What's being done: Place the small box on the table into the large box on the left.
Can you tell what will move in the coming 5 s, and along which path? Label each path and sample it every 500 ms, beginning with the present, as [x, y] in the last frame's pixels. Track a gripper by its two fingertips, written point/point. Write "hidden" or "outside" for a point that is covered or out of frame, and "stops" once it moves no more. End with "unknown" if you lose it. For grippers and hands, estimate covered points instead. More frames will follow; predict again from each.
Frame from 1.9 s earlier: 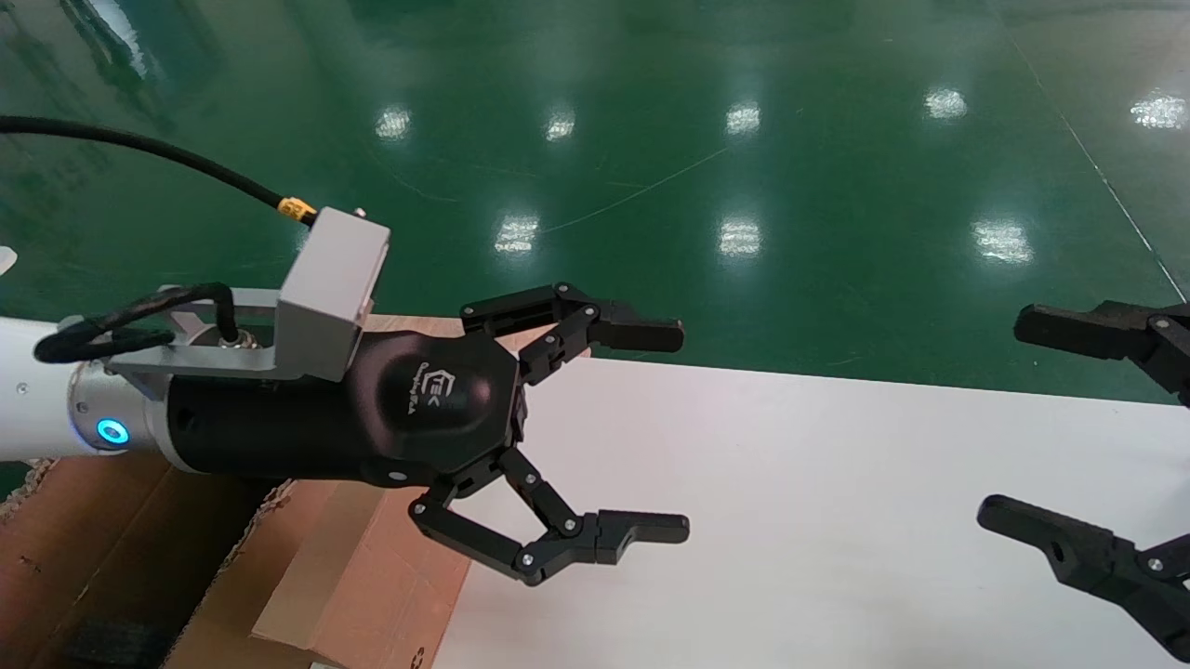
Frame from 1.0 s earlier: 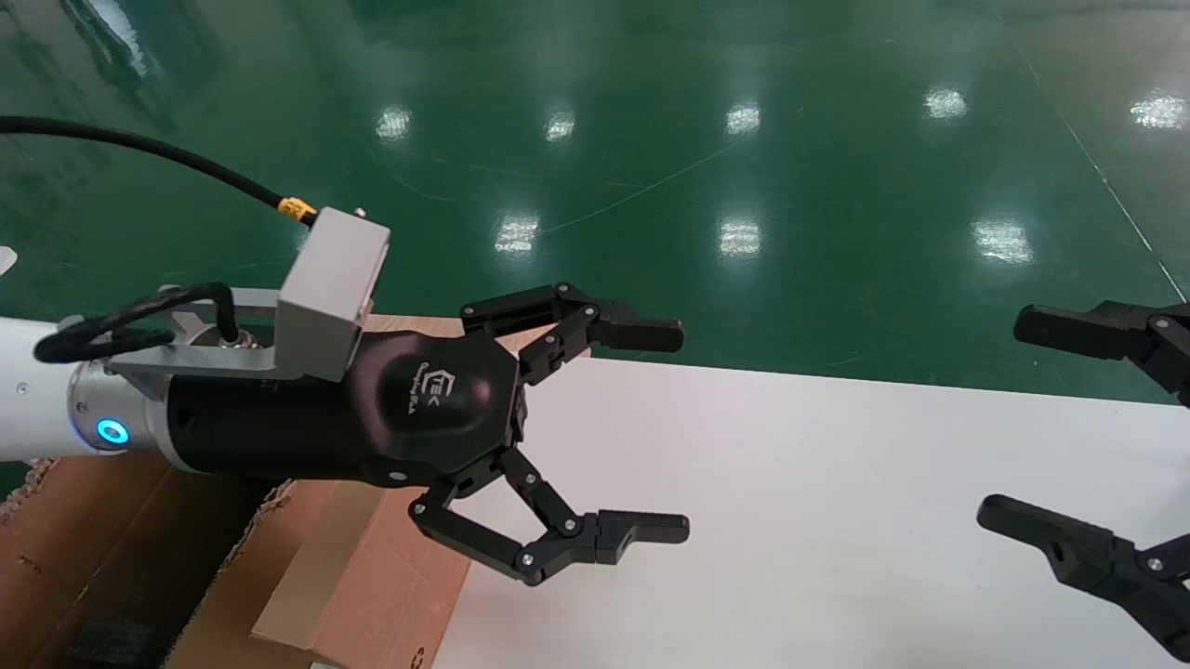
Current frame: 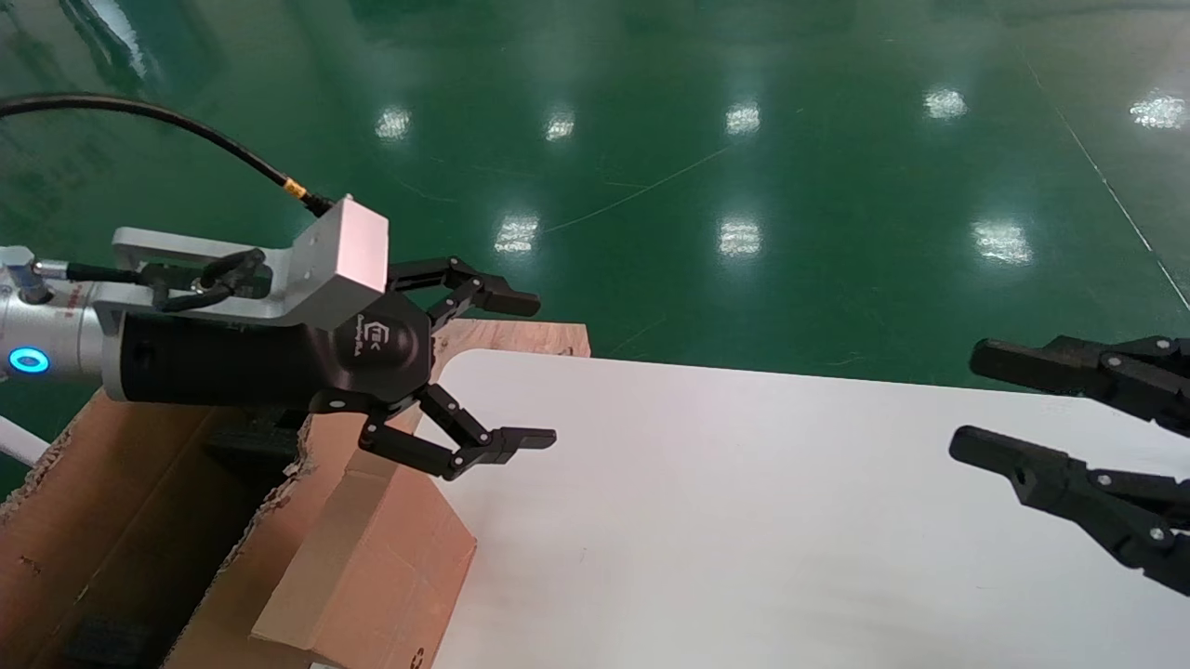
left gripper: [539, 305]/[554, 439] [506, 310]/[524, 430] [473, 315]/[494, 421] [441, 336]/[462, 433] [408, 382]/[428, 474] [376, 428]/[393, 515] [353, 455]/[369, 544] [357, 451]/[373, 545] [370, 404]/[391, 500] [375, 379]/[398, 475] [367, 396]/[391, 491]
right gripper: [972, 357]/[952, 442] [969, 370]/[955, 428] [965, 384]/[958, 414] stops

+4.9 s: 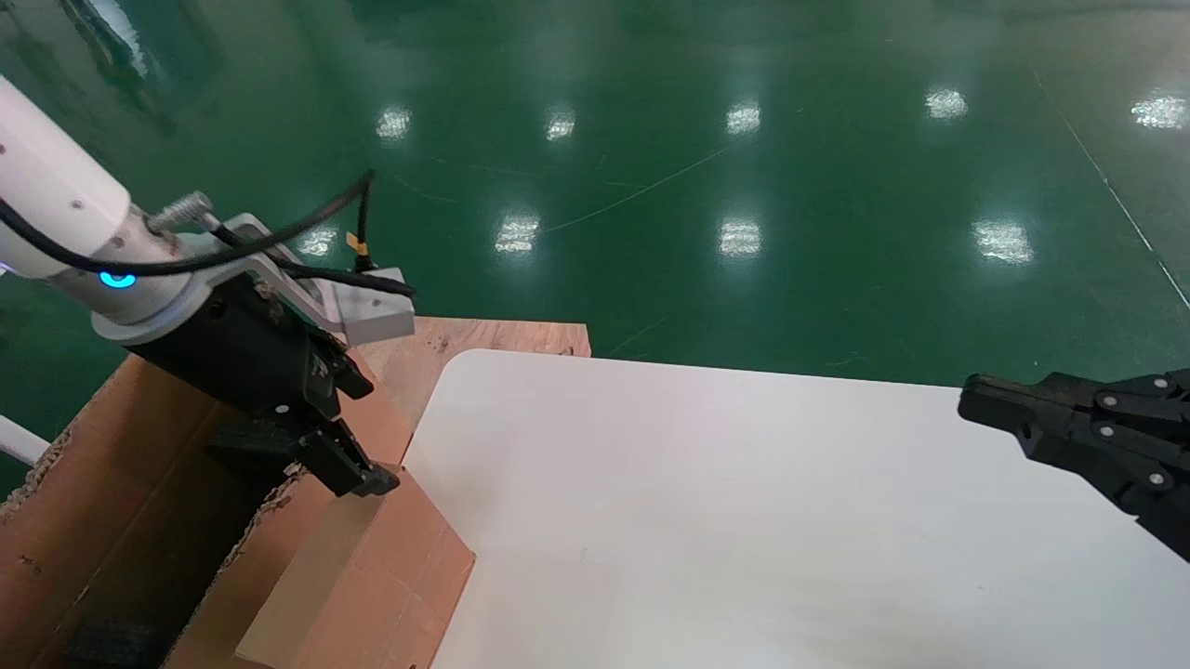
left gripper: [372, 388]/[396, 483] [348, 427]/[372, 522] [346, 432]/[371, 527] [345, 436]/[370, 532] [338, 447]/[363, 544] [333, 460]/[356, 558] [335, 472]/[354, 572] [334, 482]/[350, 584] [333, 488]/[347, 591] [332, 495]/[344, 601] [331, 500]/[343, 609]

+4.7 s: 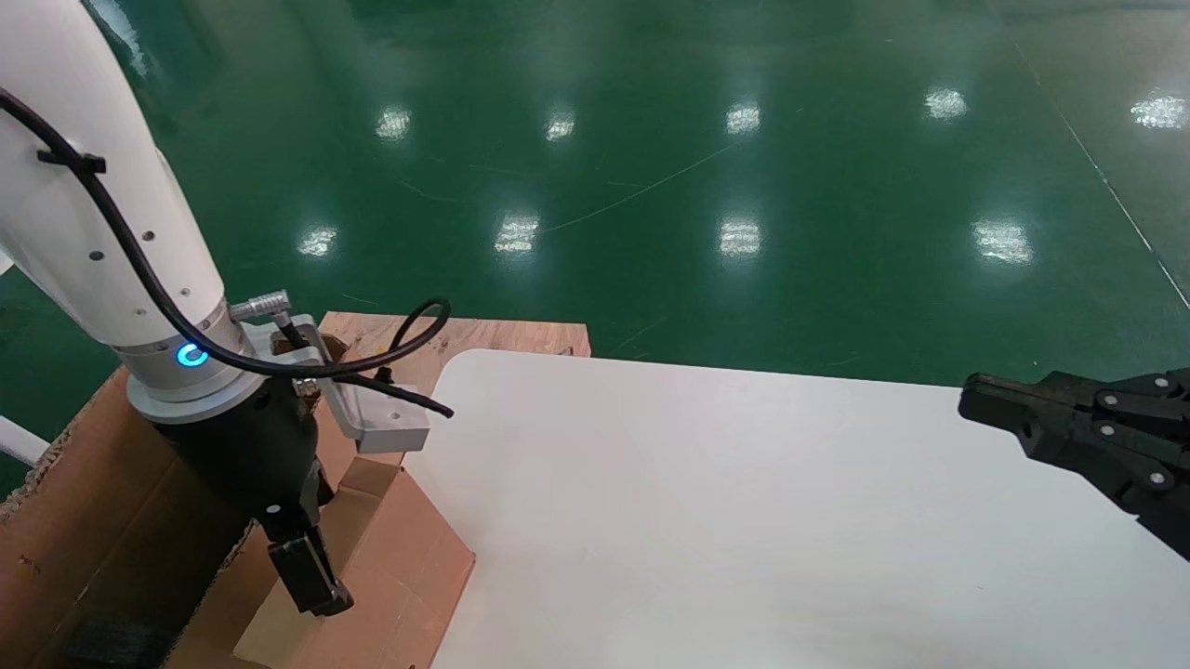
small cardboard box: [357, 597] [358, 597] [358, 597] [359, 597] [357, 598] [350, 601] [362, 558] [390, 325] [261, 162] [125, 234] [123, 418]
left gripper: [331, 498]/[342, 606] [331, 501]/[343, 610] [331, 503]/[345, 615] [331, 506]/[346, 618] [329, 511]/[346, 615] [330, 527]/[343, 601] [339, 493]/[352, 555] [349, 282]/[364, 333] [196, 117]/[203, 157] [46, 176]/[49, 214] [75, 360]/[72, 403]
right gripper: [963, 392]/[959, 405] [963, 392]/[959, 405] [963, 392]/[959, 405] [964, 387]/[959, 410] [971, 362]/[954, 433] [997, 334]/[965, 478] [1016, 325]/[979, 505] stops

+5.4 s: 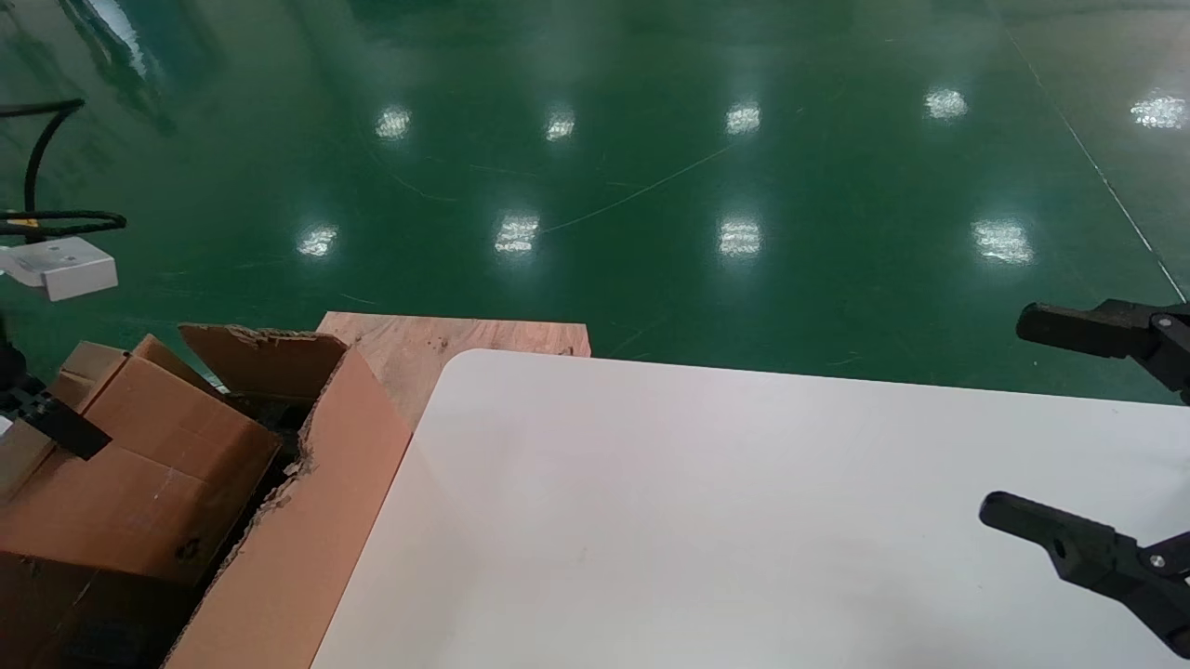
small cardboard box: [123, 470] [115, 483] [89, 466] [76, 474] [74, 500] [71, 526] [71, 531] [102, 529] [162, 529] [195, 547] [210, 553]
left gripper: [100, 403]/[100, 448] [113, 420]/[117, 463] [91, 404]/[93, 448] [78, 412]/[79, 457] [72, 435]/[72, 482] [65, 459]/[65, 507] [63, 464]/[63, 512] [58, 455]/[58, 518] [117, 408]/[126, 488] [281, 333]/[311, 401] [414, 328]/[448, 396]

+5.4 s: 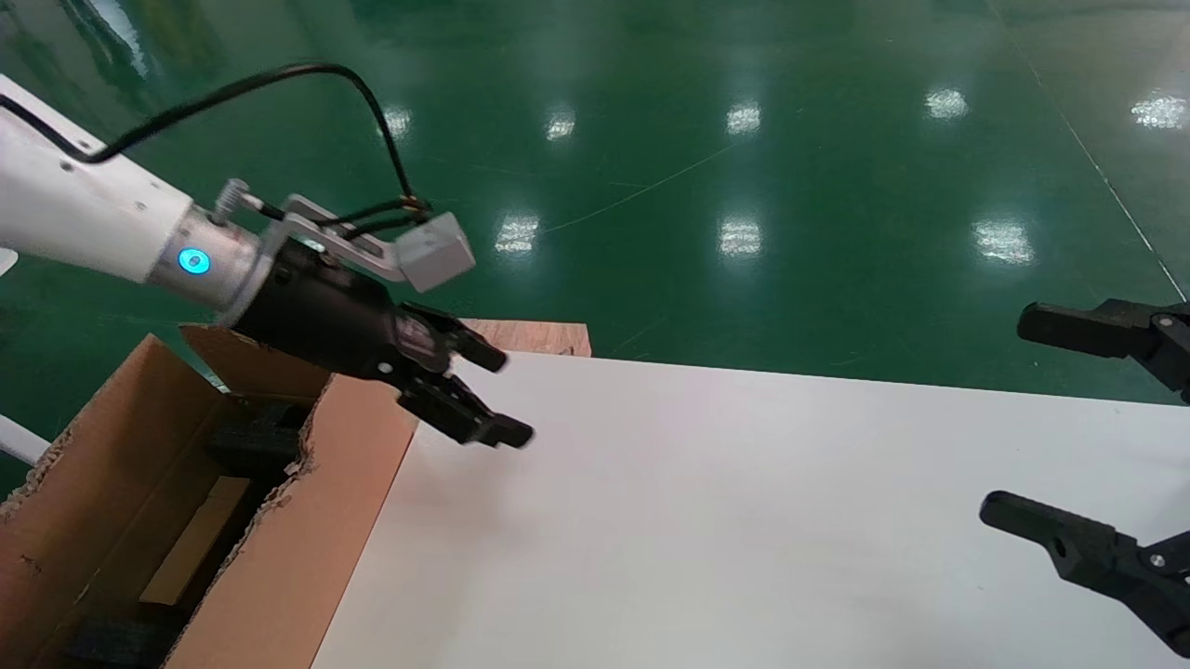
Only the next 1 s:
left gripper: [504, 361]/[532, 435] [643, 403]/[660, 502] [708, 387]/[720, 526]

